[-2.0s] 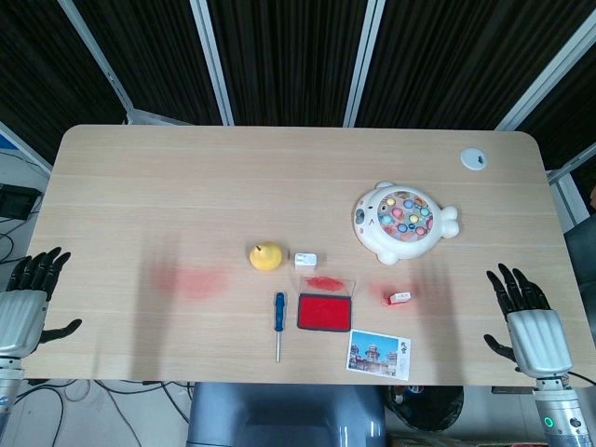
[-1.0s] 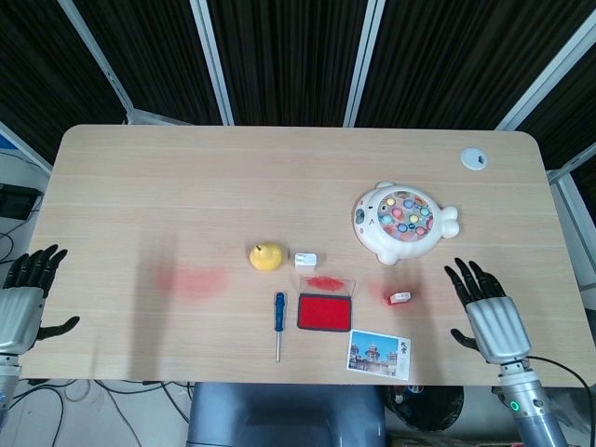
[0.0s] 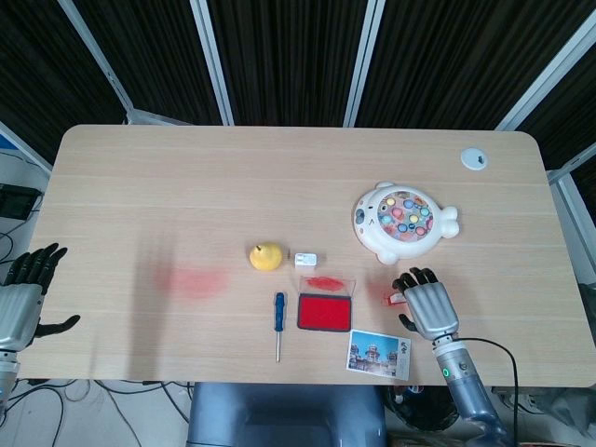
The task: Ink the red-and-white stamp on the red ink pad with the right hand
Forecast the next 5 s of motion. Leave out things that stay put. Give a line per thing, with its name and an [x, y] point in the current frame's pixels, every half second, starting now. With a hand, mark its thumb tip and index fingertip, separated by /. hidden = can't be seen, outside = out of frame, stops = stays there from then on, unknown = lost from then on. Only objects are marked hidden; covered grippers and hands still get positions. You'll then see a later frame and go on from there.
red-and-white stamp: [399, 298] [399, 298] [399, 298] [399, 299] [396, 300] [387, 301] [348, 316] [322, 319] [316, 316] [313, 312] [312, 310]
right robot hand: [400, 315]/[393, 286] [400, 310]/[394, 287] [399, 307]/[394, 291] [399, 306]/[395, 293] [397, 305]/[393, 294] [388, 307]/[385, 295] [348, 321]/[344, 308] [321, 324]/[314, 311] [316, 321]/[309, 308] [313, 317]/[306, 304] [312, 316]/[306, 303]

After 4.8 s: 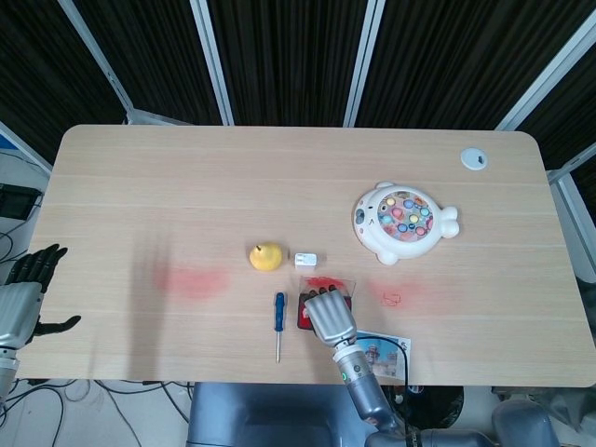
red-and-white stamp: [313, 311] [310, 309] [312, 308] [313, 308] [323, 306] [358, 297] [389, 294] stops
right robot hand: [313, 317]/[306, 304] [310, 315]/[304, 302] [312, 313]/[304, 300] [313, 313]/[306, 300] [323, 311]/[316, 298] [358, 302]/[355, 290] [389, 300]/[387, 288] stops

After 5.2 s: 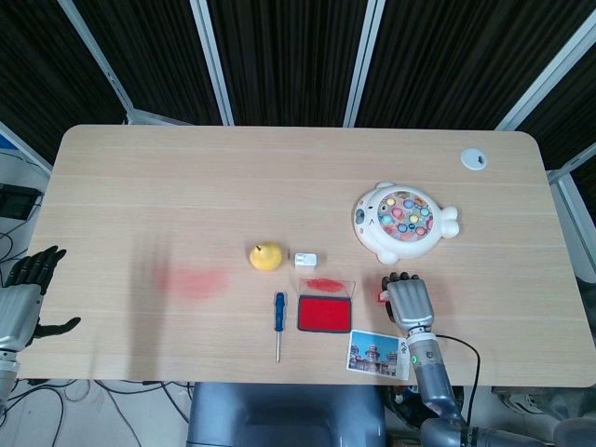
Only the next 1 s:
right robot hand: [388, 303]/[385, 290] [388, 308]/[383, 276] [412, 311]/[405, 260]

